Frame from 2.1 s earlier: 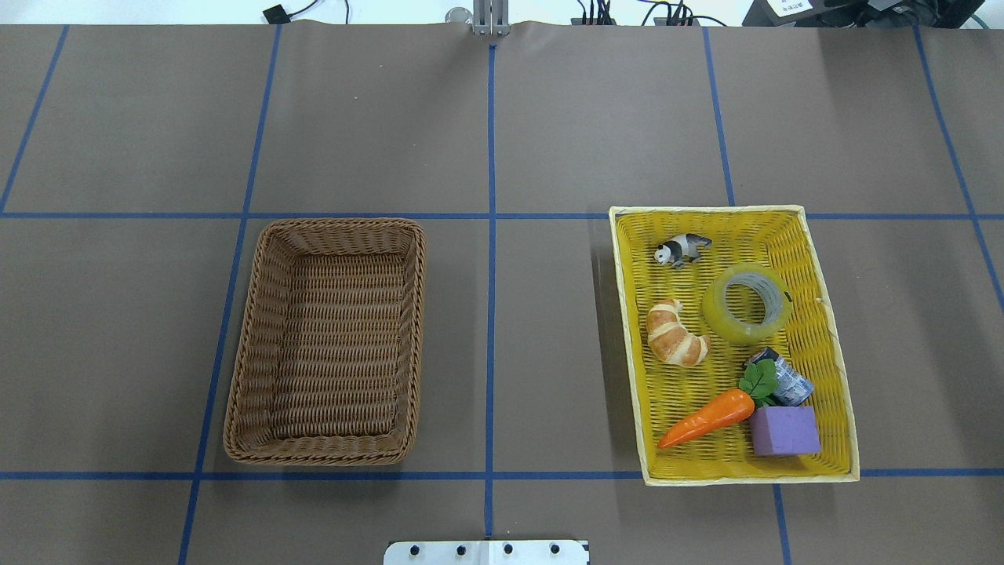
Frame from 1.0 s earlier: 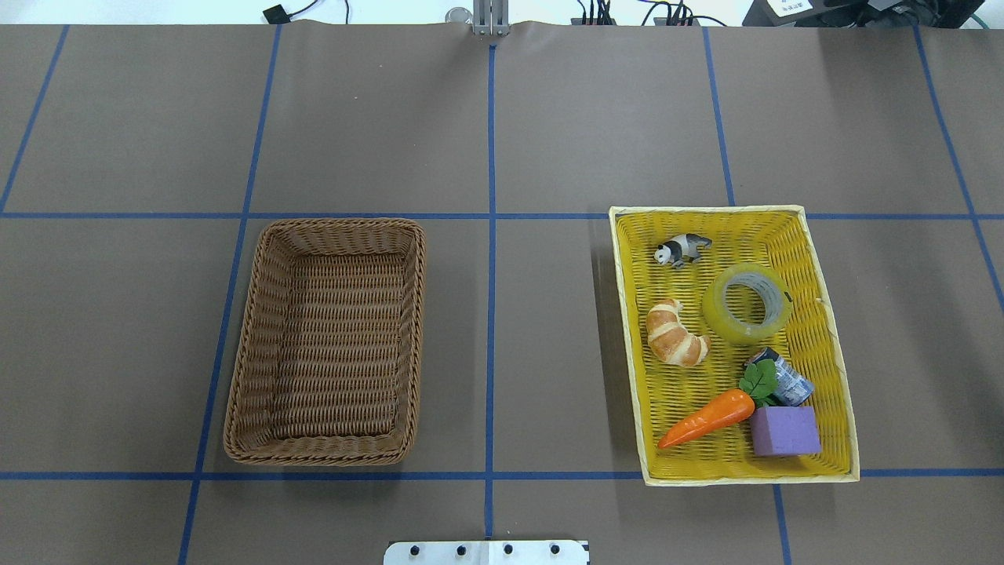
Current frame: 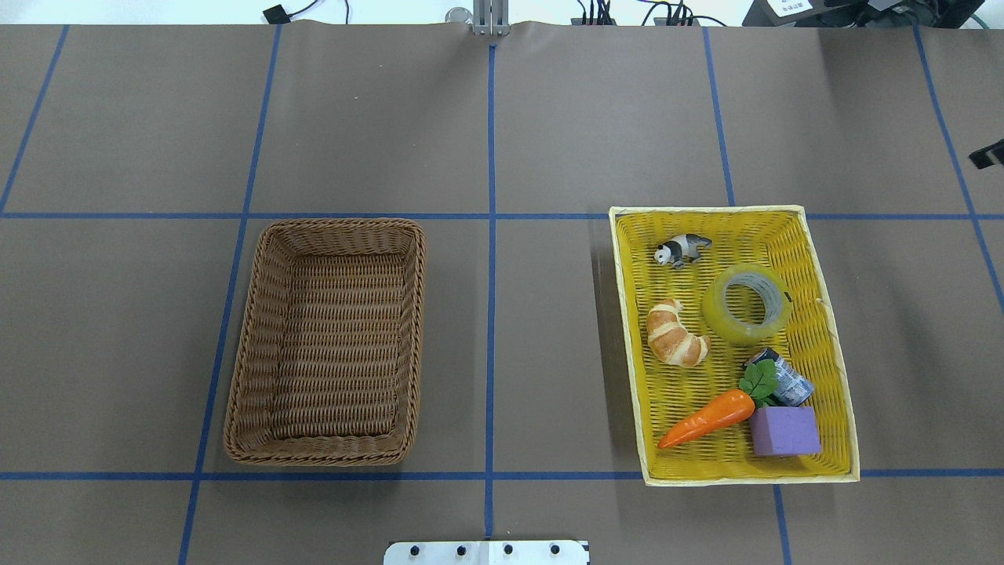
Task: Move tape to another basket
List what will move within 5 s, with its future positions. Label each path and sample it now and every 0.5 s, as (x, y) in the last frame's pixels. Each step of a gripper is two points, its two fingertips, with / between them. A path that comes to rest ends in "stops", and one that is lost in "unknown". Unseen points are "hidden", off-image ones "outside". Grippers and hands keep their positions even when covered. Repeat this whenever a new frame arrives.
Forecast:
yellow tape roll: (745, 304) (745, 304) (745, 304) (745, 304) (748, 295) (759, 261) (740, 215) (645, 172) (547, 148) (460, 171) (427, 191)
robot's left gripper: outside outside outside outside outside outside outside (46, 100)/(92, 117) (218, 130)/(257, 133) (353, 200)/(395, 205) (373, 213)/(416, 216)
robot's right gripper: (976, 161)/outside (834, 202)/(872, 167) (762, 262)/(800, 225) (740, 296)/(774, 260) (739, 300)/(758, 280) (759, 264)/(768, 255) (762, 194)/(773, 187) (662, 146)/(675, 141) (570, 145)/(583, 142) (478, 170)/(492, 167) (451, 189)/(466, 186)

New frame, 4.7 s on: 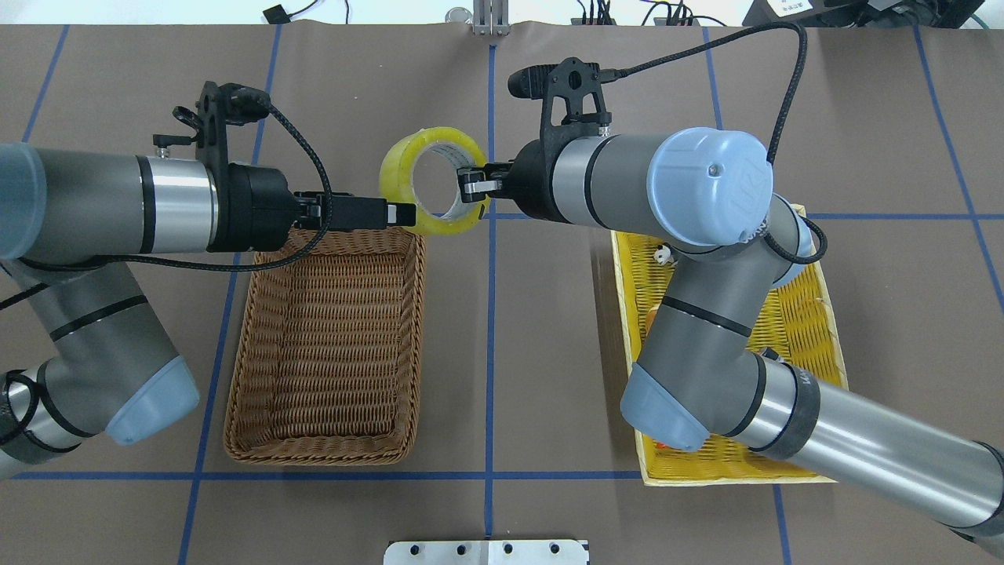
yellow tape roll: (435, 182) (421, 199) (419, 212) (415, 209) (408, 215) (391, 227) (374, 240) (365, 255) (356, 279) (341, 288) (335, 288)
robot's left gripper: (370, 210)/(412, 213) (376, 213)/(417, 216) (393, 213)/(417, 213) (388, 211)/(412, 210) (381, 224)/(403, 210) (354, 239)/(366, 217) (352, 250)/(363, 230) (342, 260)/(355, 244) (342, 286)/(358, 275) (310, 287)/(338, 275) (255, 222)/(285, 215)
robot's right gripper: (460, 179)/(475, 176) (447, 195)/(463, 192) (435, 214)/(469, 206) (472, 235)/(530, 219) (611, 135)/(669, 130) (819, 53)/(874, 52) outside outside outside outside outside

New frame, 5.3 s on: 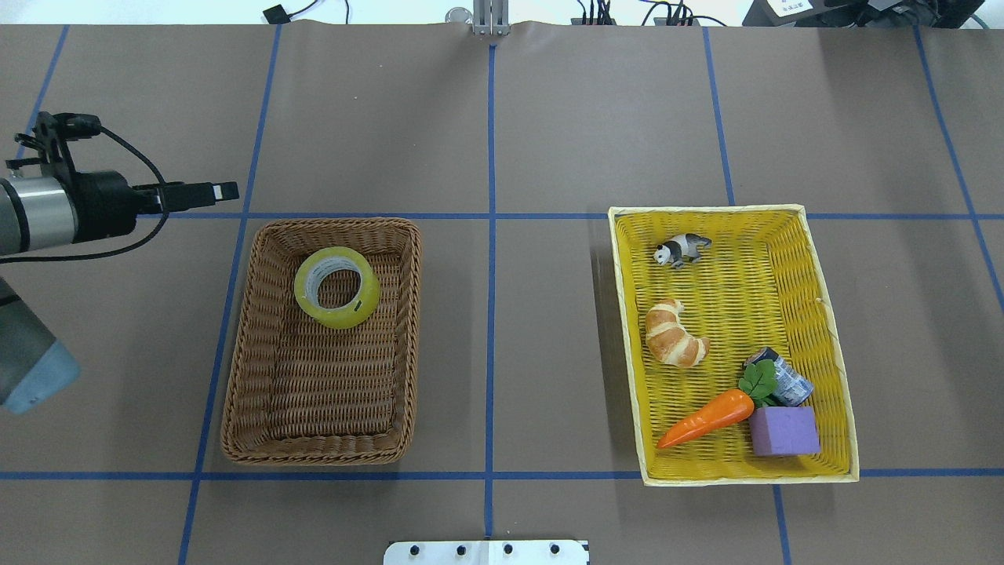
robot's left gripper: (199, 190)/(235, 189) (40, 145)/(90, 158) outside outside outside outside outside outside outside outside outside

